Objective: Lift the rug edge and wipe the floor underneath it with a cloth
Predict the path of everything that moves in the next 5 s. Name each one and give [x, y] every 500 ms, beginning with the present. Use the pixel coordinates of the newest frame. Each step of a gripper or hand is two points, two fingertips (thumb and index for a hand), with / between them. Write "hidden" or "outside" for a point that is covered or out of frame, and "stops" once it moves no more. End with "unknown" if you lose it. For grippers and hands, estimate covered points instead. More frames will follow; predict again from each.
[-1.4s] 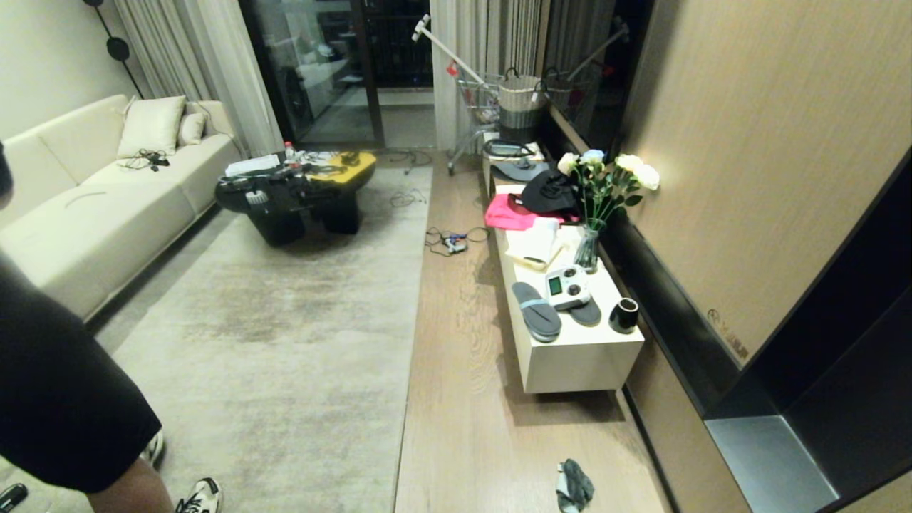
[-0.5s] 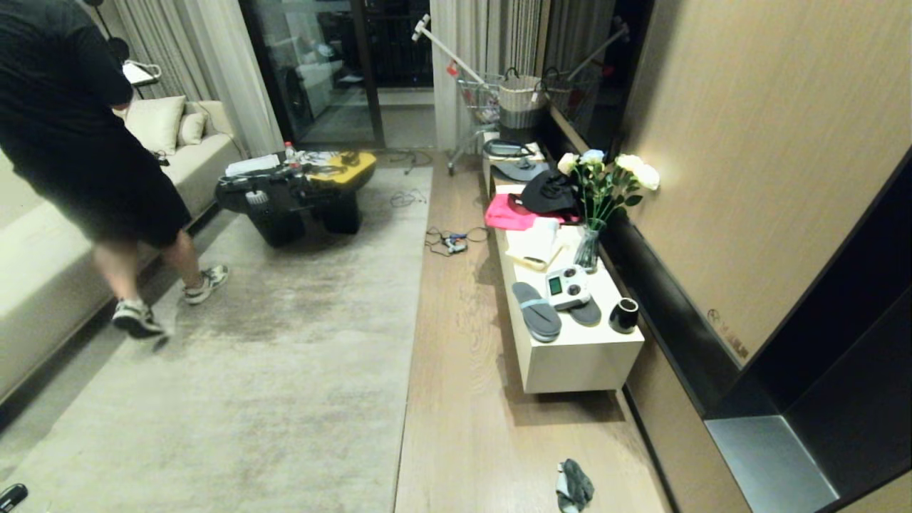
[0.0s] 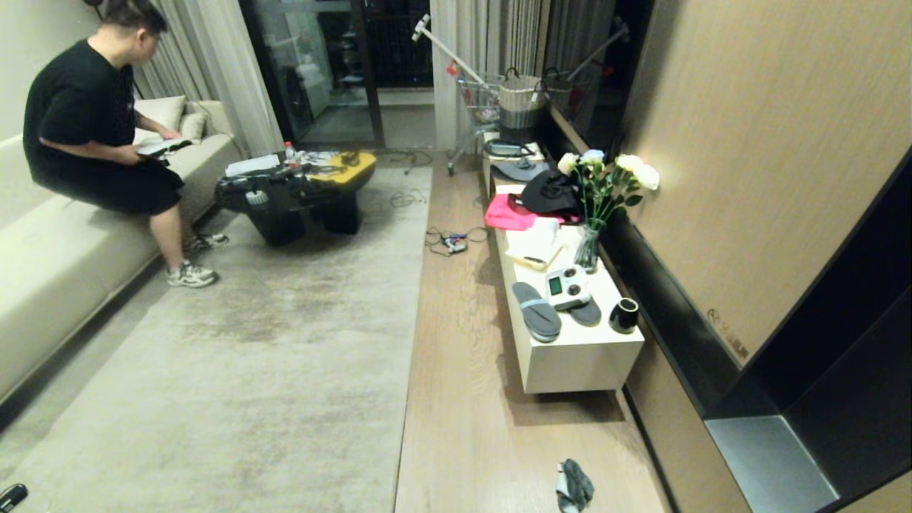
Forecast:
tablet: [161, 147] [132, 165] [103, 184] [77, 200] [86, 197] [99, 193] [96, 196] [91, 199] [81, 200] [71, 201] [66, 201]
hand on the left: [142, 150]/[144, 158] [103, 179]/[105, 187] [64, 208]/[65, 215] [28, 235]/[29, 242] [31, 229]/[28, 239] [10, 236]/[8, 247] [39, 222]/[38, 231] [58, 211]/[57, 220] [48, 212]/[48, 221] [37, 212]/[38, 222] [31, 212]/[33, 222]
hand on the right: [170, 138]/[180, 138] [145, 157]/[155, 159] [121, 176]/[130, 180] [100, 193]/[108, 199] [110, 190]/[118, 197] [139, 175]/[148, 178] outside outside outside outside [102, 170]/[111, 170]

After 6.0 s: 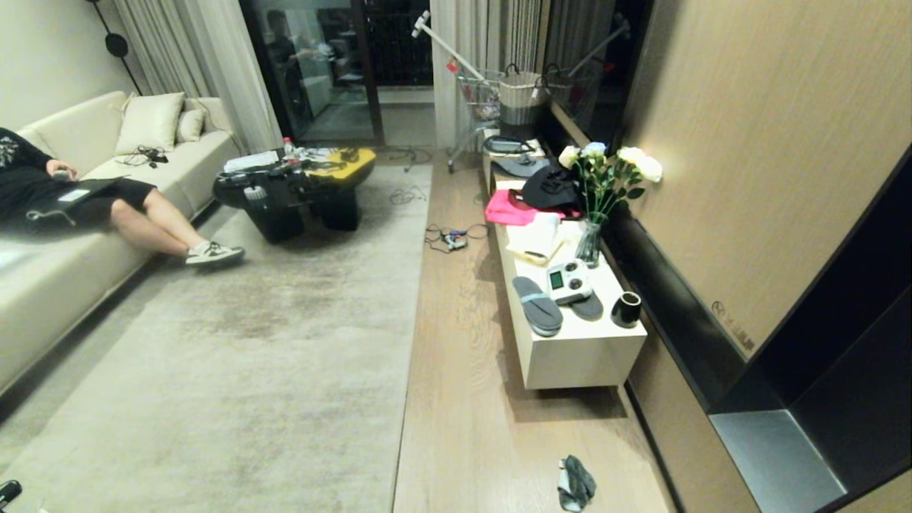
gray cloth: [576, 483] [579, 476] [582, 469] [586, 461] [590, 452] [594, 442] [596, 438] [597, 437] [597, 437] [597, 437] [598, 423]
tablet: [68, 197] [63, 186] [57, 176] [51, 166] [43, 155] [35, 143] [32, 139] [31, 138] [31, 138] [31, 138] hidden
hand on the right: [63, 174]/[73, 177] [45, 157]/[50, 163] [28, 141]/[27, 149] [11, 125]/[6, 135] outside outside outside outside outside outside outside

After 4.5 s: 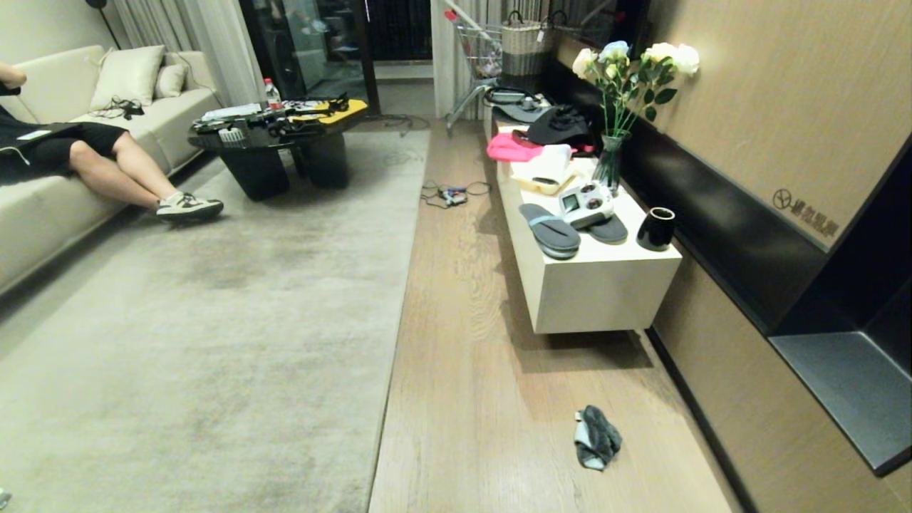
gray cloth: [597, 437] [598, 421] [599, 405] [601, 388] [604, 366] [610, 347] [615, 327] [623, 308] [633, 289] [645, 269] [661, 250]

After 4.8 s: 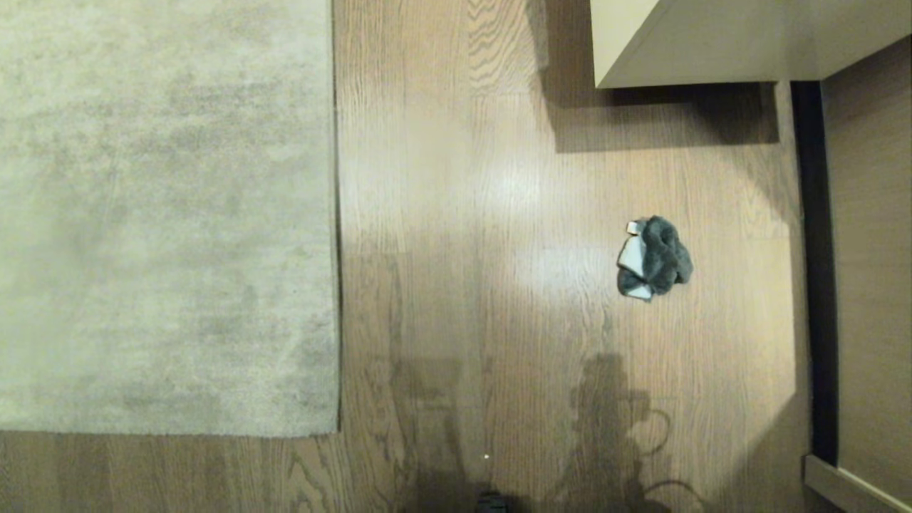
gray cloth: [653, 258] [674, 237] [695, 217] [708, 206] stops
robot's right gripper: outside outside outside outside outside outside outside outside outside [894, 410]/[896, 410] [803, 284]/[804, 284]

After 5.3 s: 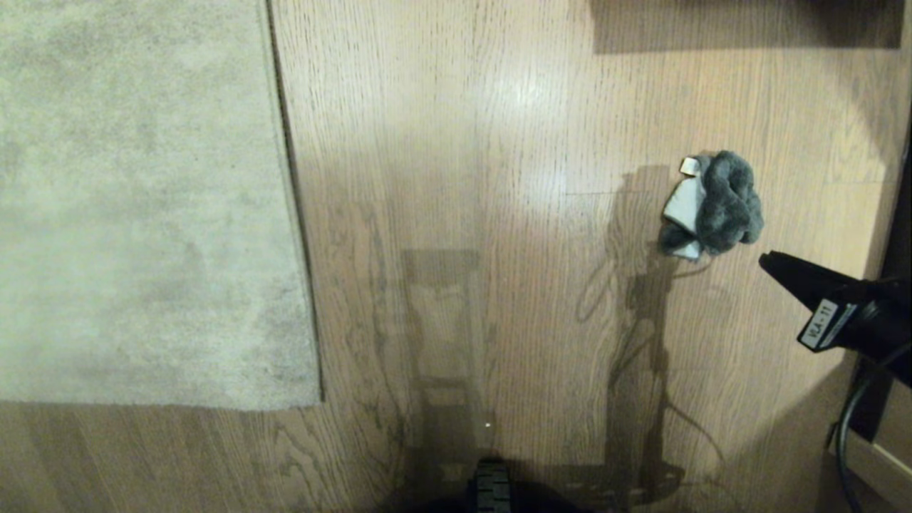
gray cloth: [710, 205] [710, 205] [710, 205] [710, 205] [710, 205] [710, 208] [708, 207] [695, 208] [699, 213] [733, 237] [772, 281]
robot's right gripper: [766, 253]/[774, 252] [708, 231]/[753, 226] [704, 212]/[765, 204] [699, 210]/[765, 201] [686, 219]/[752, 211] [680, 219]/[744, 212] [682, 218]/[738, 210] [709, 214]/[716, 213] [727, 222]/[729, 222] [768, 239]/[770, 239] [832, 249]/[835, 248]

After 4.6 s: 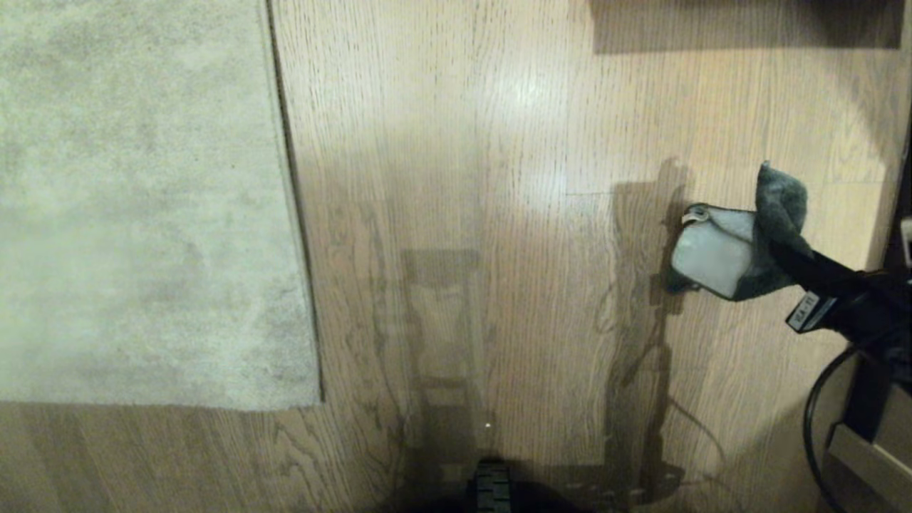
gray cloth: [741, 242] [779, 290] [818, 338] [848, 390] [851, 438] [846, 463] [849, 477] [840, 476] stops
robot's right gripper: [779, 241]/[782, 241] [845, 253]/[849, 252] outside outside outside outside outside stops

